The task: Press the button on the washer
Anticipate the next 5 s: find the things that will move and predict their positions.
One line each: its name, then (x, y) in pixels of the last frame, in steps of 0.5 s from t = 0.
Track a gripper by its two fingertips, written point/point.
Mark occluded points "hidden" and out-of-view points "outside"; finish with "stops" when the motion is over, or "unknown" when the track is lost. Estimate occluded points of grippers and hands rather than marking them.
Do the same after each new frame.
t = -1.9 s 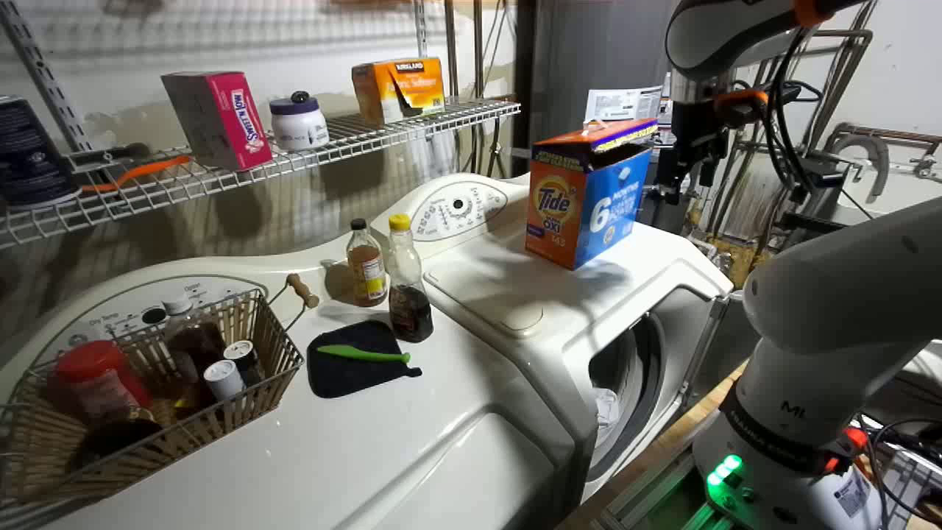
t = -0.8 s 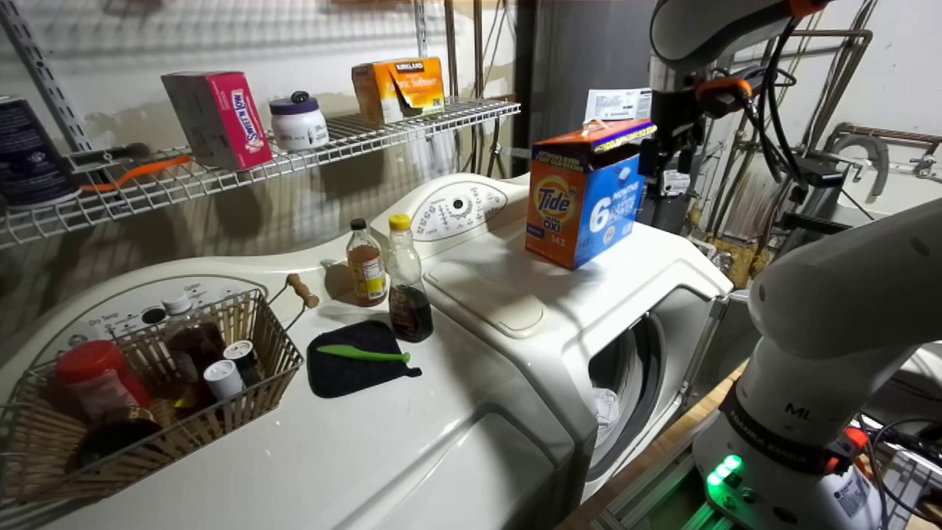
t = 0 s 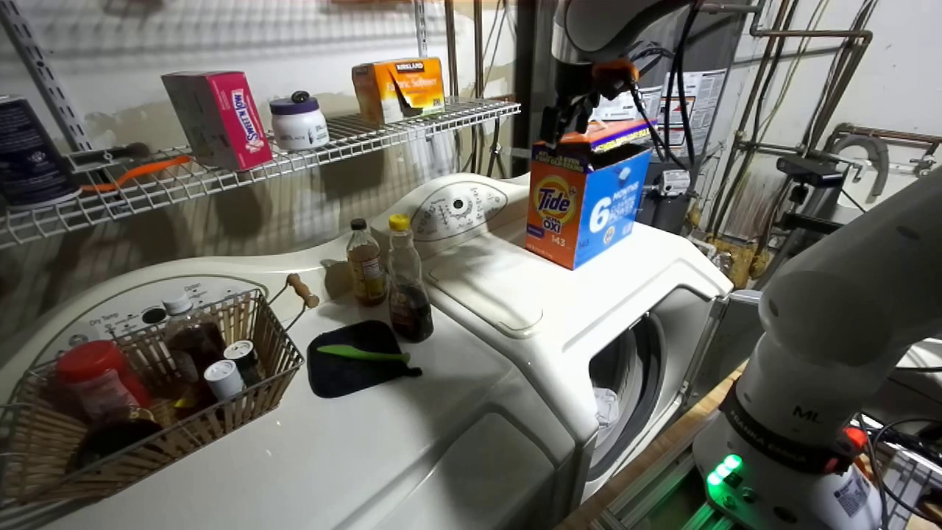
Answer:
gripper: (579, 133)/(553, 153) (540, 128)/(516, 152) (519, 134)/(502, 164) (508, 136)/(494, 169) (508, 134)/(494, 167) (507, 150)/(496, 176) (496, 178)/(492, 187) (484, 189)/(484, 189) stops

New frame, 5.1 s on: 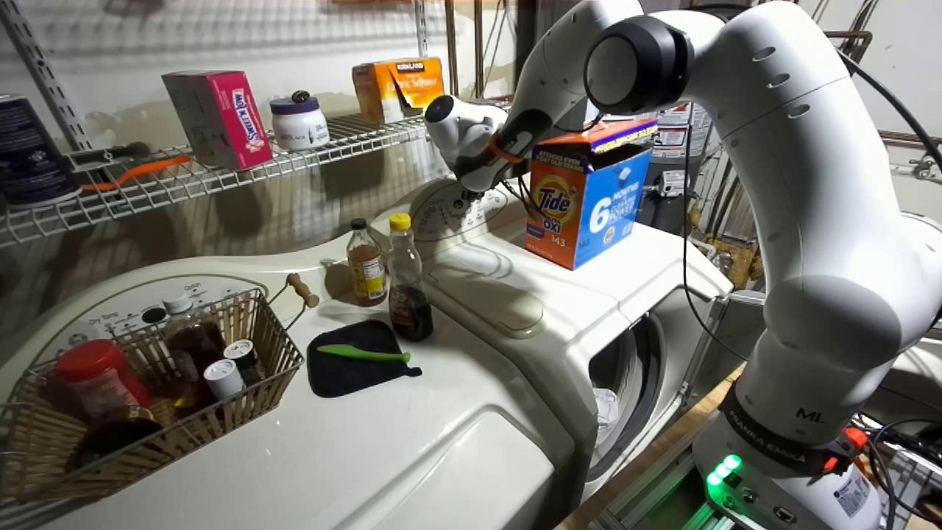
gripper: (480, 193)/(480, 193) (480, 194)/(479, 194) (479, 195)/(479, 195) (478, 196)/(478, 196) (478, 195)/(478, 196) (479, 195)/(479, 195) (489, 190)/(489, 191) (498, 168)/(498, 168) (500, 177)/(500, 178) (504, 179)/(504, 179) (496, 184)/(495, 184)

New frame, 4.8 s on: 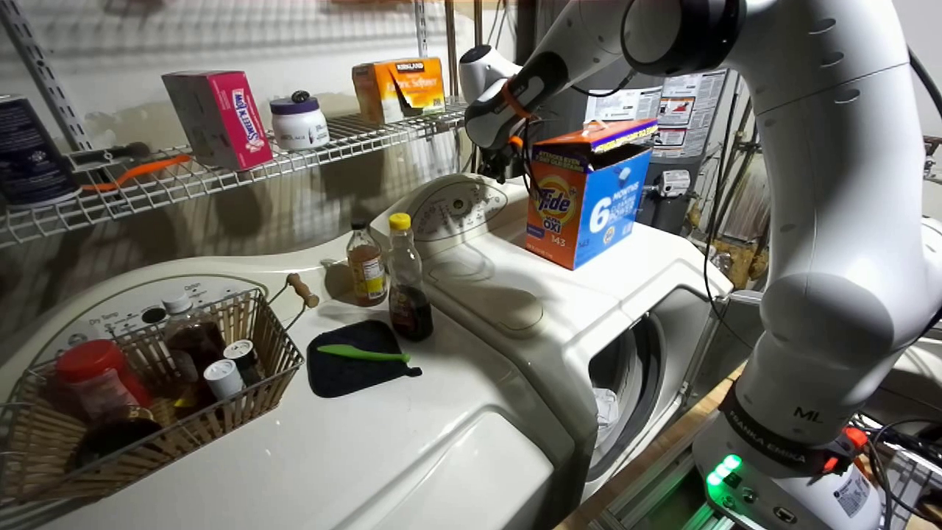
gripper: (501, 181)/(501, 181) (490, 183)/(490, 183) (483, 188)/(482, 188) (478, 196)/(478, 196) (479, 196)/(479, 196) (479, 195)/(479, 195) (479, 195)/(479, 195) (479, 195)/(479, 195) (481, 197)/(481, 197) (484, 191)/(483, 191) (485, 162)/(482, 164)

